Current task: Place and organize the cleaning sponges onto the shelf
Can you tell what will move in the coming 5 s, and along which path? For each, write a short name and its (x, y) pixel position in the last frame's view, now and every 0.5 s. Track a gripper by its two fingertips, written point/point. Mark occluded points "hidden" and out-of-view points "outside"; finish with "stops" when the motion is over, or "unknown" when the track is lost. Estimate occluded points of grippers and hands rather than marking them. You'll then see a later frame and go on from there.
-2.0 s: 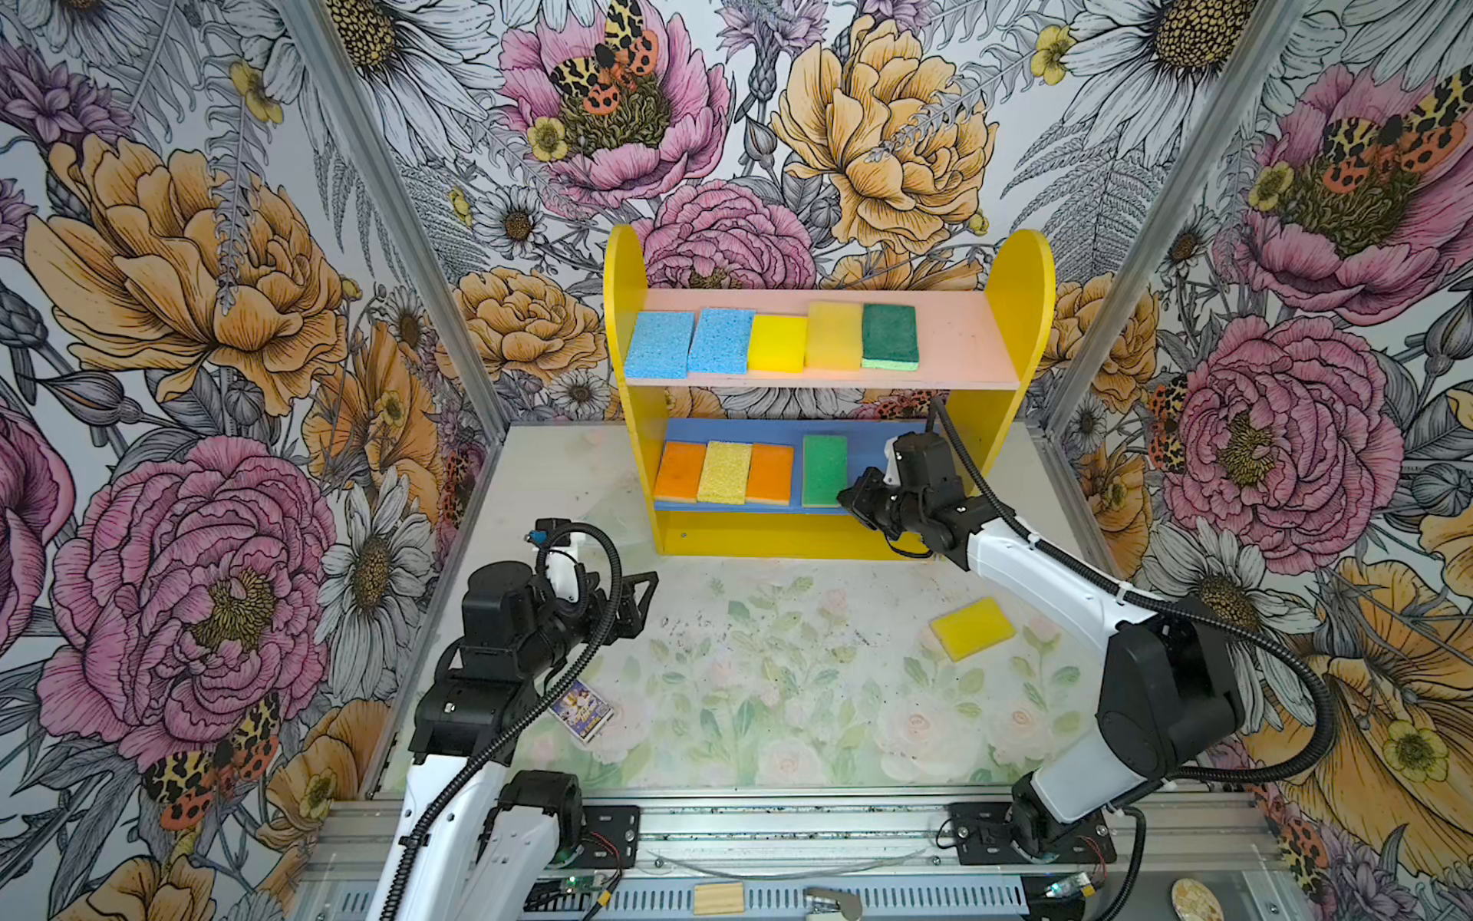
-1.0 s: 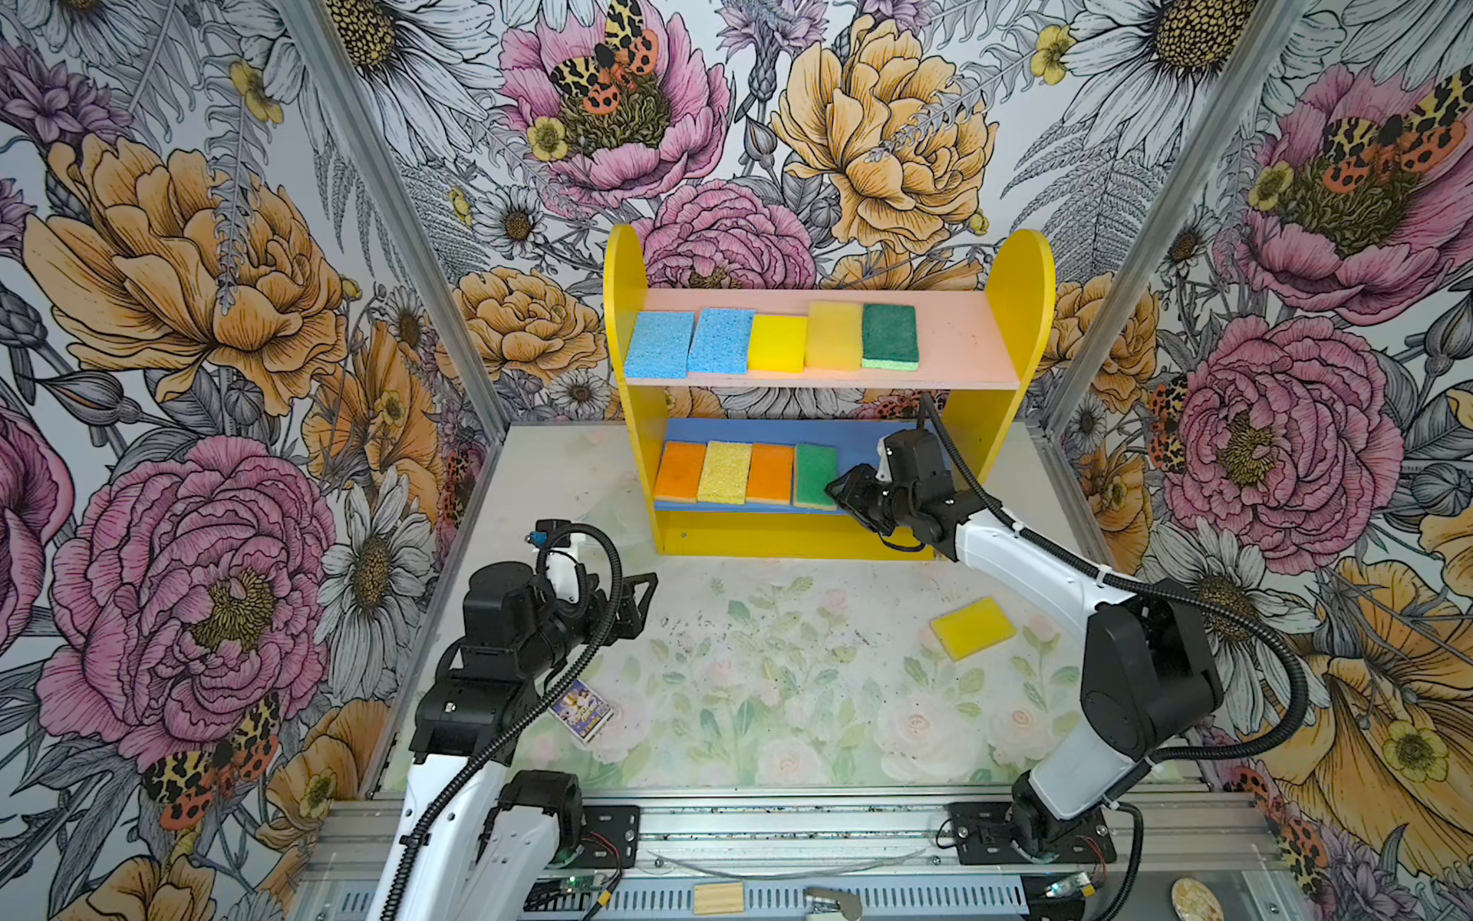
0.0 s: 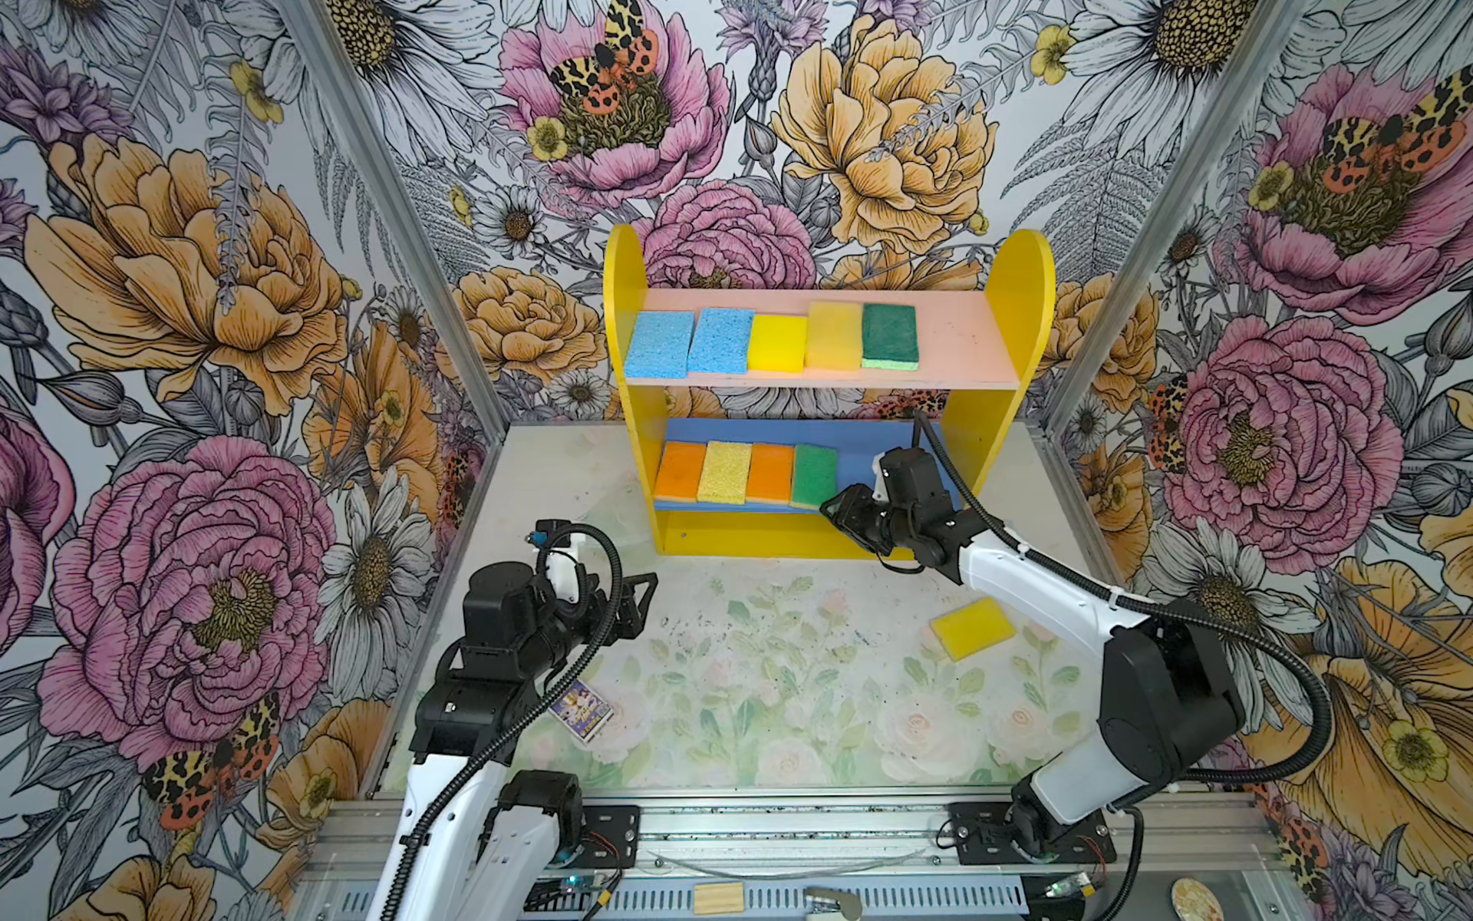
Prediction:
yellow sponge: (971, 629) (971, 629) (971, 629) (971, 629) (971, 629) (971, 629) (971, 629) (971, 629) (879, 647) (815, 679) (815, 677)
robot's left gripper: (599, 578)/(654, 578) (599, 579)/(655, 579) (600, 581)/(655, 581) (599, 580)/(655, 581) (601, 581)/(656, 582) (676, 608)/(722, 617) (699, 615)/(746, 626) (693, 612)/(741, 621) (691, 617)/(739, 615) (706, 641)/(752, 631) (791, 654)/(822, 657)
robot's right gripper: (824, 506)/(841, 519) (805, 482)/(822, 493) (795, 478)/(811, 489) (792, 468)/(807, 477) (891, 568)/(925, 585) (926, 625)/(971, 637) (926, 626)/(965, 635) (946, 631)/(954, 633) (854, 653)/(859, 652) (789, 673)/(836, 654) (871, 602)/(916, 609)

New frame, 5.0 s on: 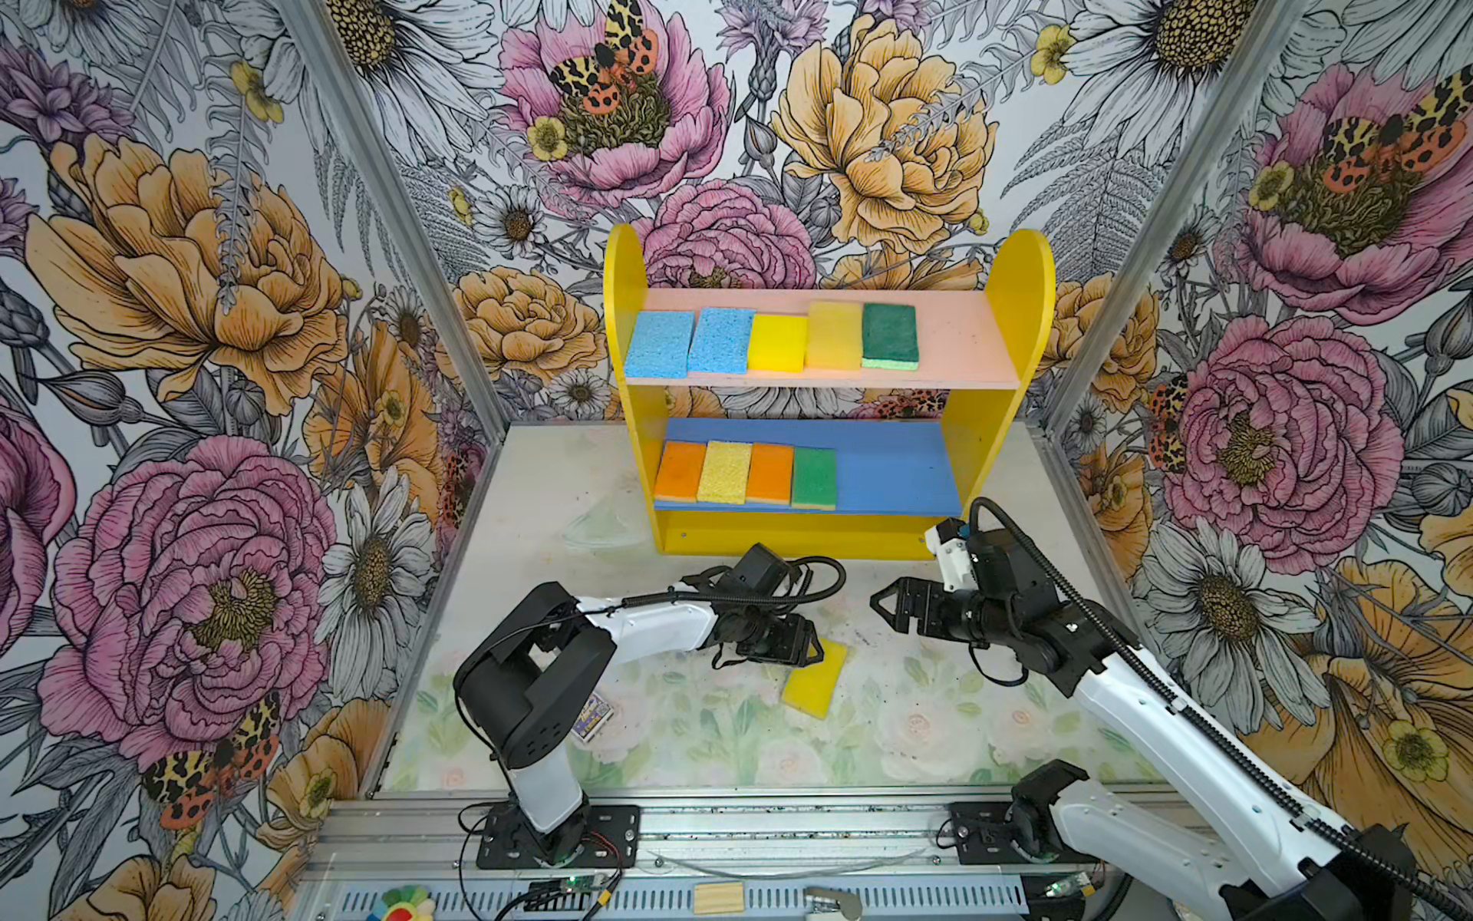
yellow sponge: (815, 677) (815, 677) (811, 633) (791, 583) (789, 576) (792, 573) (801, 564) (837, 529) (872, 482) (867, 470) (859, 475)
robot's left gripper: (793, 654)/(823, 658) (804, 666)/(809, 667) (797, 625)/(799, 625) (776, 578)/(778, 577) (776, 577)/(777, 576) (778, 580)/(780, 579) (775, 580)/(783, 573) (673, 562)/(709, 543) (619, 588)/(661, 570) (609, 601)/(658, 587) (608, 601)/(658, 588)
robot's right gripper: (872, 602)/(917, 610) (879, 598)/(922, 608) (890, 577)/(933, 591) (840, 601)/(876, 608) (817, 606)/(840, 608) (814, 598)/(827, 600) (821, 595)/(822, 595) (867, 557)/(868, 557) (884, 501)/(886, 502) (882, 493)/(884, 494) (868, 492)/(875, 495)

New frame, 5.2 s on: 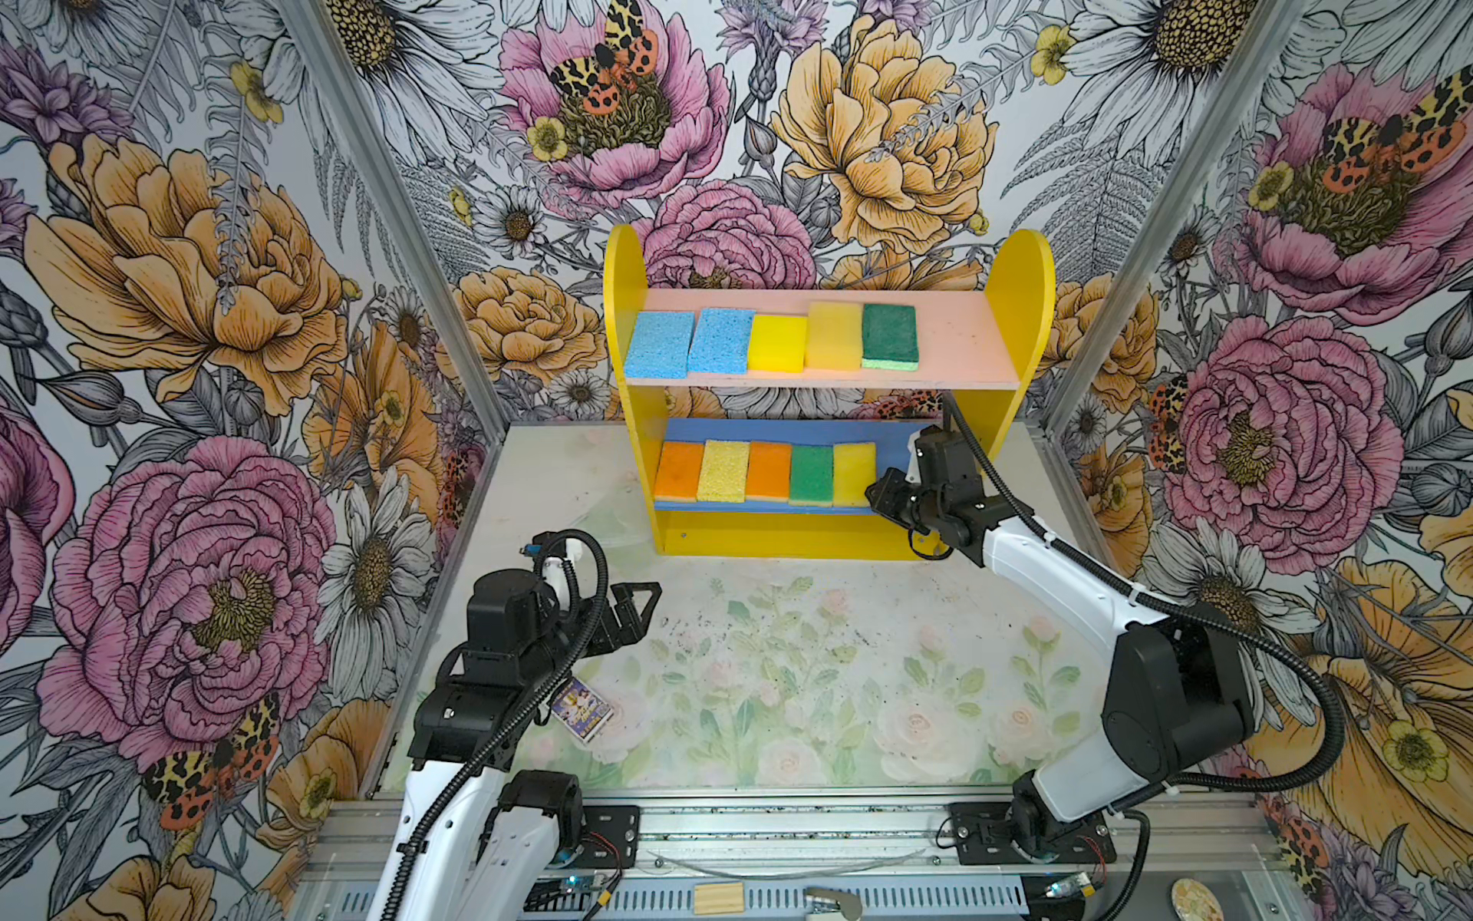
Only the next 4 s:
robot's left gripper: (608, 601)/(658, 588) (608, 602)/(658, 588) (608, 602)/(658, 588) (591, 608)/(644, 588) (543, 620)/(602, 588) (507, 615)/(569, 579) (510, 578)/(570, 549) (506, 567)/(566, 541) (533, 554)/(591, 539)
robot's right gripper: (866, 491)/(877, 496) (861, 485)/(888, 499) (866, 481)/(895, 497) (890, 531)/(937, 555) (991, 558)/(1051, 593) (1052, 514)/(1108, 555) (1001, 505)/(1062, 521) (988, 509)/(1047, 520) (970, 531)/(1026, 539)

